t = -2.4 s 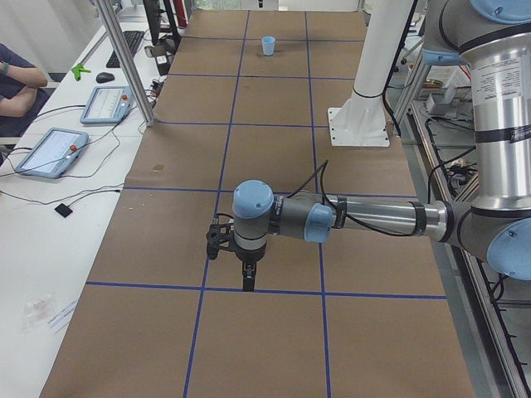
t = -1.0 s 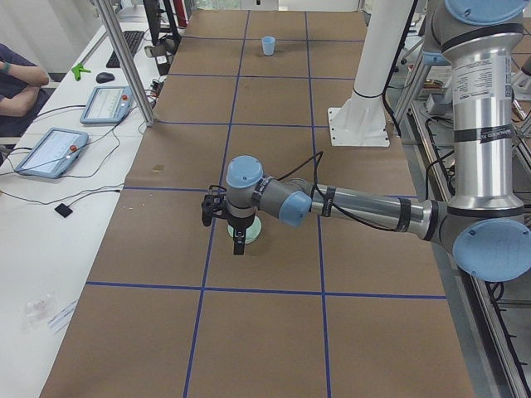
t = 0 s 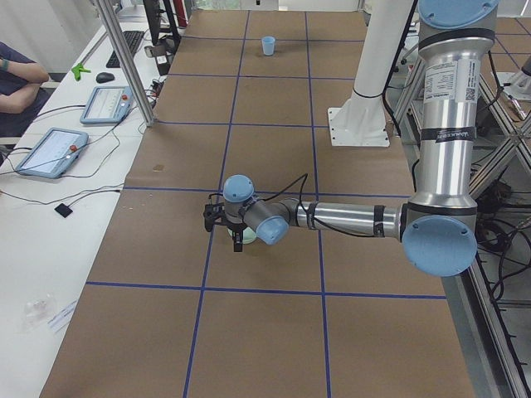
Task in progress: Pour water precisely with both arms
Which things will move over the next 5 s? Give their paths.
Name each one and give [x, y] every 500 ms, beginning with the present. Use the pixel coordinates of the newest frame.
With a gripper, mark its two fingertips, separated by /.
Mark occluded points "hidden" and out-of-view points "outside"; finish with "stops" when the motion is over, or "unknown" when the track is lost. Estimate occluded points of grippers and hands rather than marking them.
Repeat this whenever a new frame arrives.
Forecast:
light green bowl: [245, 230] [244, 230] [243, 230] [241, 219] [237, 205] [234, 190] [234, 159] [235, 129] [237, 115] [241, 119] [241, 119]
robot's left gripper: [238, 249]/[238, 226] [244, 248]/[244, 226] [246, 247]/[246, 229] [247, 243]/[247, 237] [247, 234]/[247, 233] [235, 195]/[235, 195] [224, 144]/[224, 143] [237, 123]/[237, 123] [243, 125]/[243, 125] [245, 128]/[244, 126] [243, 122]/[239, 109]

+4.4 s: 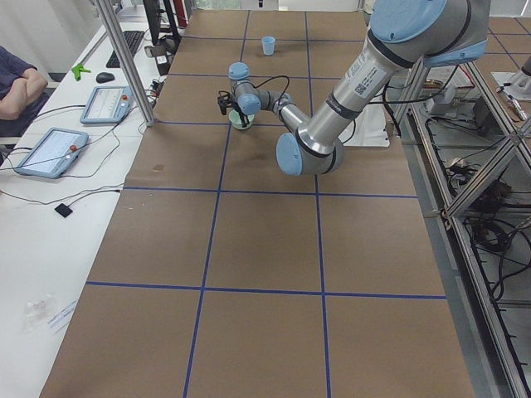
robot's left gripper: [245, 127]/[244, 126] [244, 124]/[240, 112] [227, 119]/[223, 103] [222, 129]/[219, 112] [223, 136]/[219, 119] [224, 138]/[220, 122] [225, 141]/[221, 125] [225, 142]/[221, 126] [225, 144]/[221, 127] stops
robot's right gripper: [263, 10]/[263, 4] [261, 10]/[261, 3] [263, 9]/[262, 3] [274, 7]/outside [276, 9]/[278, 2] [276, 21]/[281, 13] [279, 34]/[284, 25] [278, 42]/[284, 33] [276, 47]/[282, 38] stops

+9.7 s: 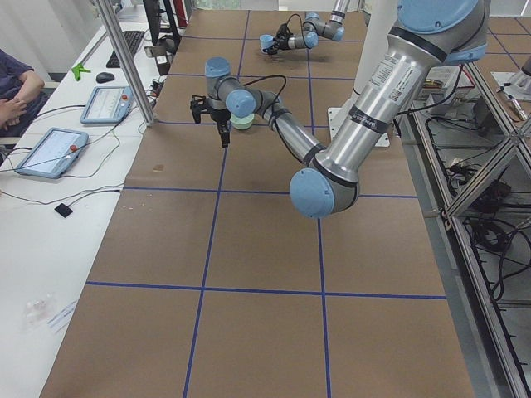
light blue cup: [266, 43] [266, 43] [266, 43] [256, 35] [246, 28] [238, 25] [233, 32] [229, 41] [238, 55] [246, 70] [251, 80]
robot's left gripper: [225, 147]/[221, 131] [225, 147]/[221, 131] [225, 147]/[221, 131] [225, 146]/[221, 130] [226, 146]/[222, 130] [226, 147]/[222, 131] [226, 148]/[222, 132] [227, 148]/[222, 132] [226, 145]/[223, 128] [225, 154]/[225, 136] [225, 158]/[224, 141]
robot's right gripper: [265, 52]/[271, 42] [265, 52]/[269, 43] [264, 51]/[268, 42] [261, 48]/[265, 41] [250, 37]/[254, 29] [232, 34]/[234, 26] [225, 40]/[224, 33] [233, 54]/[230, 46] [246, 72]/[240, 66] [257, 86]/[249, 80] [259, 97]/[250, 90]

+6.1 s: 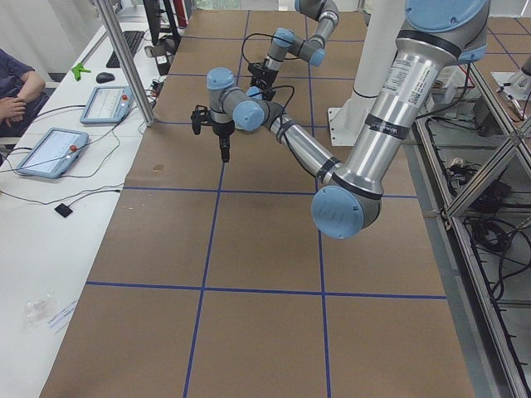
light blue cup: [255, 95] [254, 97] [253, 99] [252, 99] [251, 99] [249, 99] [249, 99] [248, 98] [246, 84] [243, 55] [240, 26]
robot's right gripper: [266, 109]/[257, 101] [265, 113]/[256, 105] [262, 113]/[254, 106] [262, 113]/[254, 106] [264, 112]/[256, 105] [264, 109]/[255, 102] [264, 109]/[254, 101] [261, 110]/[252, 103] [255, 103]/[247, 96] [246, 74]/[242, 66] [243, 43]/[244, 35]

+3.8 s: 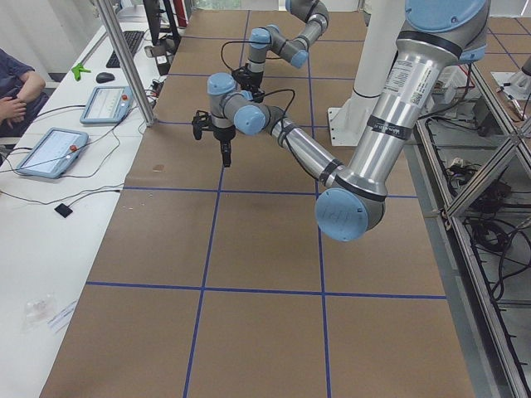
light blue cup: [247, 98] [244, 69] [241, 40] [243, 27] [250, 31] [257, 35] [263, 42] [268, 48] [271, 49] [273, 51] [275, 53]
robot's right gripper: [259, 109]/[250, 102] [249, 91]/[243, 83] [244, 57]/[242, 48] [245, 32]/[248, 24] [251, 36]/[256, 29] [257, 46]/[262, 40] [260, 51]/[265, 45] [267, 58]/[271, 52] [270, 60]/[274, 54] stops

